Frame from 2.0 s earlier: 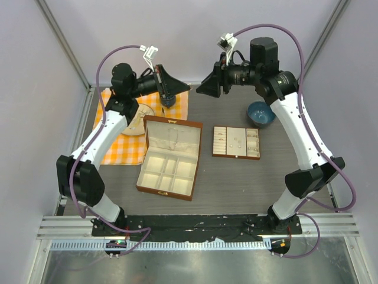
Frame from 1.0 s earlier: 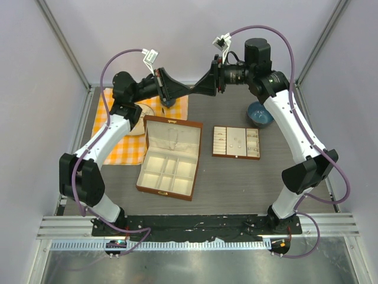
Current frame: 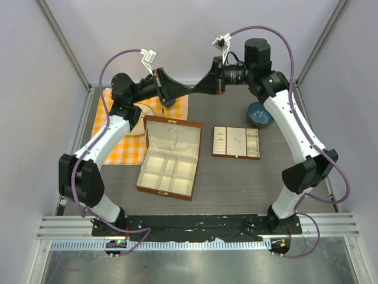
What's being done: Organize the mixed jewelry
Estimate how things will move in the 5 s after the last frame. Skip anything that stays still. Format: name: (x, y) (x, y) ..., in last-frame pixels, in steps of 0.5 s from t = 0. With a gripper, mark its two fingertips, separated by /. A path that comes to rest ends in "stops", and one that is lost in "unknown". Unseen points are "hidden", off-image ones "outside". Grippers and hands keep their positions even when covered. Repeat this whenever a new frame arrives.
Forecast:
small ring: (193, 90) (196, 90) hidden hidden hidden (222, 128) stops
robot's left gripper: (192, 89)/(192, 90) (189, 88)/(190, 89) (164, 74)/(165, 76) (157, 74)/(158, 75) (154, 74)/(156, 75) (154, 75)/(156, 77) (153, 75)/(155, 76) (150, 74)/(152, 75) (149, 74)/(150, 75) stops
robot's right gripper: (193, 90)/(193, 90) (193, 89)/(194, 89) (213, 91)/(213, 90) (230, 122)/(230, 121) (228, 127)/(228, 126) (222, 128)/(222, 127) stops

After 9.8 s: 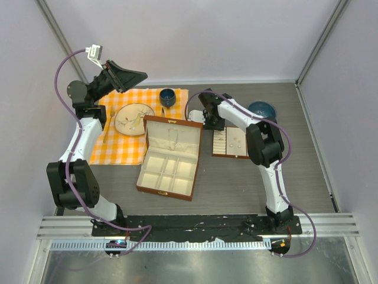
robot's left gripper: (146, 73)/(146, 74) (146, 73)/(146, 74) (145, 73)/(145, 74) (145, 74)/(145, 74) (144, 74)/(144, 74) (143, 74)/(144, 74) (143, 74)/(144, 74) (143, 74)/(143, 74) (144, 75)/(145, 75) (136, 85)/(142, 83) (129, 105)/(139, 105)
robot's right gripper: (220, 130)/(220, 125) (220, 129)/(221, 124) (222, 125)/(222, 120) (222, 125)/(222, 120) (221, 128)/(221, 124) (221, 128)/(221, 124) (220, 129)/(220, 125) (220, 124)/(221, 119) (246, 124)/(250, 119) (256, 144)/(264, 141) (256, 140)/(263, 138)

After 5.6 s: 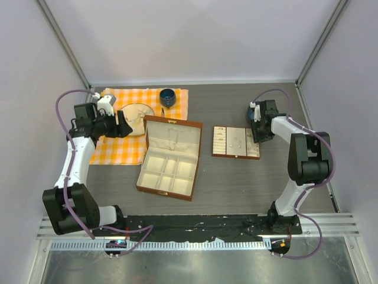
small ring: (221, 131) (220, 136) (217, 138) (214, 129) (228, 131) (234, 149) (222, 152) (205, 148) (194, 146) (190, 147) (189, 147)
brown jewelry box with hinged lid: (170, 157) (170, 157) (170, 157) (170, 157) (171, 157) (174, 158) (181, 155) (191, 151) (195, 145) (191, 137) (186, 127)
cream jewelry tray with brown rim: (236, 143) (236, 146) (235, 146) (233, 138) (248, 140) (257, 155) (245, 158) (226, 154) (215, 154) (210, 154) (210, 154)
robot's left gripper: (121, 128)/(132, 129) (122, 147)/(132, 148) (124, 158)/(134, 159) (129, 161)/(138, 165) (130, 170)/(138, 176) (136, 173)/(144, 181) (144, 169)/(152, 176) (157, 157)/(165, 164) (160, 152)/(169, 160) (149, 143)/(159, 150) (161, 142)/(170, 149)
robot's right gripper: (256, 142)/(261, 141) (258, 141)/(258, 141) (256, 142)/(256, 142) (255, 132)/(255, 132) (270, 130)/(270, 130) (279, 144)/(279, 144) (265, 145)/(265, 145) (249, 137)/(249, 137) (237, 142)/(237, 142) (231, 146)/(231, 146) (231, 146)/(231, 146)

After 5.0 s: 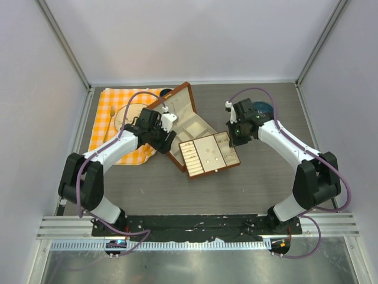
small ring: (189, 147) (193, 131) (190, 128) (183, 129) (178, 130) (175, 132) (174, 135) stops
cream jewelry tray with brown rim: (210, 154) (213, 139) (209, 133) (203, 132) (197, 131) (195, 133) (193, 135) stops
robot's left gripper: (161, 142)/(170, 149) (167, 137)/(175, 145) (161, 130)/(170, 139) (145, 123)/(156, 130) (145, 122)/(156, 127) (146, 122)/(156, 126) (146, 123)/(157, 129) stops
robot's right gripper: (231, 146)/(231, 146) (236, 132)/(236, 132) (233, 118)/(233, 118) (221, 118)/(221, 118) (214, 114)/(214, 114) (208, 118)/(208, 118) (207, 119)/(207, 119) (208, 120)/(208, 120) stops

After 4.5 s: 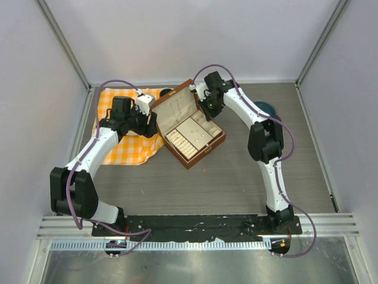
brown jewelry box with hinged lid: (187, 124) (187, 124) (187, 124) (187, 124) (187, 124) (187, 124) (188, 126) (193, 135) (194, 138) stops
robot's left gripper: (147, 125)/(157, 130) (148, 125)/(158, 131) (147, 124)/(157, 130) (147, 127)/(157, 132) (144, 125)/(155, 131) (145, 113)/(158, 119) (154, 105)/(167, 111) (178, 120)/(188, 129) (174, 116)/(186, 124) (186, 106)/(197, 113) (198, 117)/(205, 125)
robot's right gripper: (209, 120)/(209, 120) (210, 121)/(210, 121) (210, 121)/(211, 121) (208, 123)/(211, 121) (209, 121)/(216, 115) (218, 113)/(227, 107) (220, 120)/(229, 114) (228, 114)/(238, 109) (234, 112)/(244, 108) (238, 118)/(248, 113) (246, 122)/(256, 118)

